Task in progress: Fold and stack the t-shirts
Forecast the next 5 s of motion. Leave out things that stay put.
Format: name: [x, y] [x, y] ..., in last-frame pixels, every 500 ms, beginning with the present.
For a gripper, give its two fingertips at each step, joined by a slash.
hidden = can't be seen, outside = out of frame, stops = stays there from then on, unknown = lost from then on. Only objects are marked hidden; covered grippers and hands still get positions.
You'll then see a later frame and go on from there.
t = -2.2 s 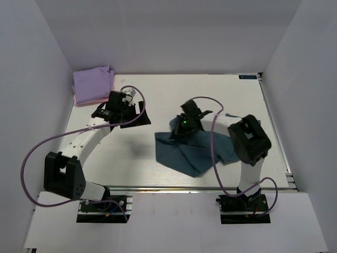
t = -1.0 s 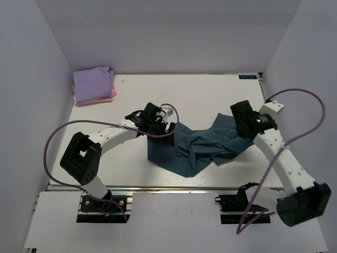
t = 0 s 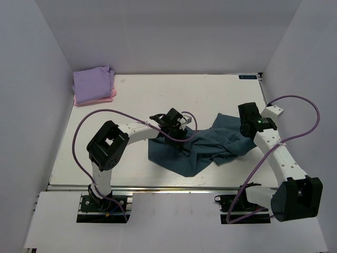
dark teal t-shirt: [200, 146] [200, 146] [195, 128] [191, 106] [192, 86] [192, 102] [197, 124] [186, 137] stops
robot's left gripper: [177, 147]/[183, 150] [183, 149]/[183, 149] [166, 113]/[166, 113] [137, 72]/[137, 72] [109, 49]/[109, 49] [90, 53]/[90, 53] [138, 66]/[138, 66] [146, 90]/[146, 90] [134, 85]/[149, 88] [136, 121]/[151, 122] [139, 133]/[152, 133]
robot's right gripper: [262, 137]/[262, 137] [260, 136]/[260, 136] [261, 122]/[261, 122] [276, 80]/[276, 80] [305, 50]/[305, 50] outside [283, 43]/[283, 43] [235, 80]/[235, 80] [224, 83]/[239, 85] [218, 122]/[233, 126] [214, 139]/[229, 143]

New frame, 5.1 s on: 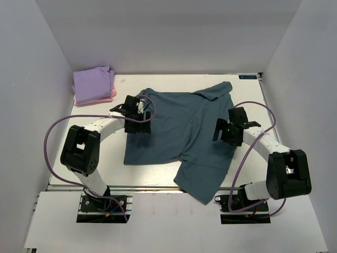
robot's left gripper: [136, 132]/[150, 132] [137, 135]/[146, 135] [142, 131]/[142, 131] [149, 103]/[149, 103] [154, 97]/[154, 97] [142, 104]/[157, 106] [122, 130]/[135, 127] [126, 132]/[134, 130] [131, 130]/[131, 130] [123, 124]/[134, 121] [126, 132]/[135, 130]

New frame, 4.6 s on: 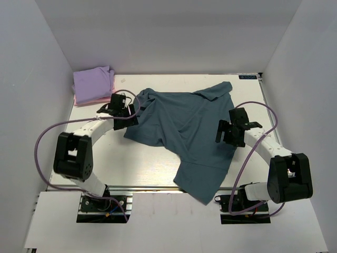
dark teal t-shirt: [190, 132] [190, 132] [190, 132] [190, 132] [188, 132] [188, 132] [187, 133] [188, 127] [192, 119] [197, 111] [194, 101]
robot's left gripper: [123, 127]/[136, 123] [126, 132]/[134, 130] [131, 129]/[131, 129] [130, 122]/[130, 122] [129, 122]/[129, 122] [131, 124]/[131, 124] [127, 127]/[127, 127] [126, 127]/[126, 127] [109, 90]/[109, 90] [109, 68]/[109, 68] [114, 55]/[114, 55]
robot's right gripper: [218, 141]/[234, 145] [217, 143]/[233, 147] [217, 144]/[233, 147] [218, 143]/[234, 147] [218, 145]/[234, 149] [219, 146]/[235, 150] [218, 162]/[233, 168] [224, 152]/[224, 152] [255, 99]/[255, 99] [281, 71]/[281, 71] [264, 61]/[264, 61]

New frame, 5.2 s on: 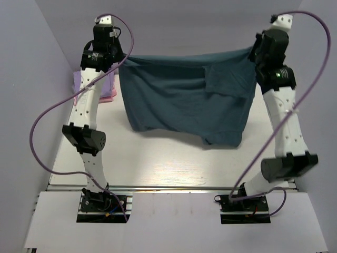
dark teal t-shirt: [190, 95] [203, 46] [183, 107] [183, 120] [182, 124] [182, 124] [182, 124] [182, 123] [182, 122] [182, 120] [182, 119]
robot's left gripper: [119, 54]/[119, 54] [103, 35]/[103, 35] [122, 126]/[122, 126] [124, 146]/[124, 146] [117, 148]/[122, 145] [112, 145]/[127, 137] [127, 96]/[137, 92] [134, 91]/[134, 91] [131, 89]/[131, 89] [131, 87]/[131, 87] [126, 83]/[139, 78]
robot's right gripper: [258, 47]/[258, 47] [274, 20]/[274, 20] [233, 123]/[233, 123] [230, 135]/[230, 135] [235, 133]/[238, 134] [231, 132]/[248, 138] [225, 111]/[241, 115] [220, 96]/[235, 98] [224, 107]/[226, 108] [220, 95]/[223, 96] [216, 75]/[230, 76]

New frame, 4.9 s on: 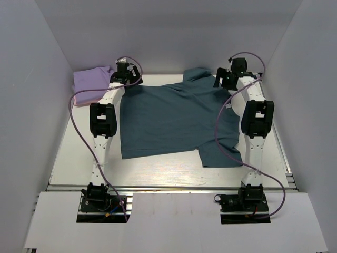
dark teal t-shirt: [182, 119] [182, 119] [182, 119] [182, 119] [182, 119] [183, 122] [184, 128] [183, 122] [183, 116] stops
robot's left gripper: [128, 86]/[140, 81] [118, 89]/[132, 82] [116, 161]/[132, 153] [121, 159]/[133, 153] [130, 154]/[130, 154] [129, 159]/[129, 159] [128, 167]/[128, 167] [130, 147]/[130, 147] [126, 135]/[126, 135] [125, 128]/[125, 128] [123, 129]/[127, 127]
robot's right gripper: [214, 86]/[227, 88] [229, 98]/[245, 103] [227, 145]/[242, 153] [220, 155]/[235, 161] [224, 160]/[230, 163] [228, 167]/[228, 167] [232, 172]/[232, 172] [226, 132]/[226, 132] [222, 110]/[222, 110] [221, 103]/[221, 103] [209, 102]/[213, 103]

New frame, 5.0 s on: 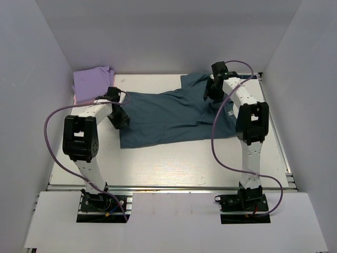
dark teal t-shirt: [182, 114] [182, 114] [182, 114] [182, 114] [182, 114] [183, 116] [184, 128] [183, 144] stops
robot's left gripper: [121, 129]/[128, 124] [111, 123]/[124, 113] [118, 129]/[132, 121] [118, 130]/[132, 122] [121, 130]/[135, 122] [135, 131]/[149, 126] [131, 143]/[145, 138] [119, 144]/[135, 138] [119, 114]/[132, 109] [125, 117]/[131, 115] [127, 114]/[132, 112]
robot's right gripper: [205, 100]/[213, 103] [204, 106]/[218, 109] [202, 118]/[215, 121] [187, 101]/[197, 106] [189, 99]/[202, 102] [208, 117]/[222, 122] [213, 138]/[225, 147] [218, 143]/[232, 152] [215, 105]/[230, 110] [211, 95]/[226, 98] [210, 94]/[224, 97]

